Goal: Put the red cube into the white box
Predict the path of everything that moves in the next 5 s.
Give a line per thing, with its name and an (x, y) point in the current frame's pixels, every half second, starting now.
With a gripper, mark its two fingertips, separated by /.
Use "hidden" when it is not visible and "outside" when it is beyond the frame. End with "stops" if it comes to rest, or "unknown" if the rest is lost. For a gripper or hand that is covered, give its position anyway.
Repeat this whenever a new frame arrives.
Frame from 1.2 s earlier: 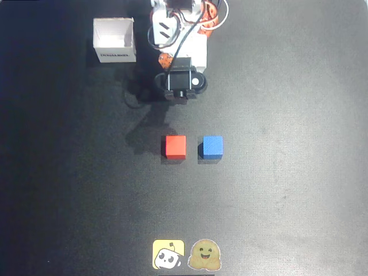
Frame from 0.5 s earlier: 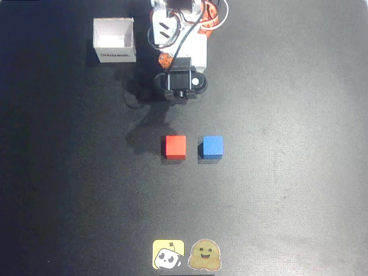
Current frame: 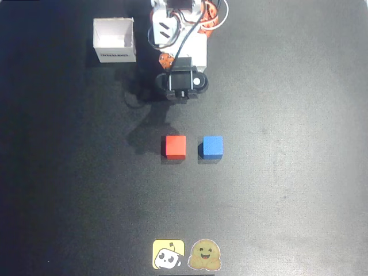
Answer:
red cube: (176, 147) (176, 147) (176, 147) (176, 147) (176, 147) (176, 147) (176, 147) (178, 147) (154, 120) (112, 62) (98, 33)
white and orange gripper: (180, 95)/(187, 95) (180, 95)/(187, 95) (179, 111)/(188, 110) (178, 127)/(188, 126) (171, 140)/(188, 140) (154, 145)/(190, 144) (156, 152)/(194, 149) (164, 154)/(193, 152) (145, 122)/(165, 131) (104, 63)/(117, 76) (90, 34)/(98, 46)

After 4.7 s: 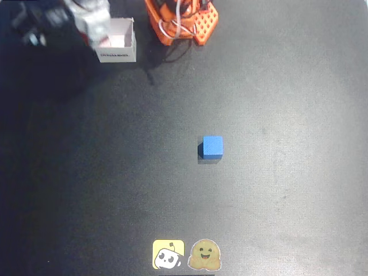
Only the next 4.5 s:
red cube: (95, 36) (100, 31) (108, 37) hidden (120, 38) stops
white and orange gripper: (87, 37)/(96, 50) (91, 32)/(99, 44) (93, 40)/(102, 44) (104, 73)/(111, 78) (155, 107)/(162, 108) (184, 114)/(191, 113) (181, 103)/(189, 103) (179, 95)/(187, 95) stops

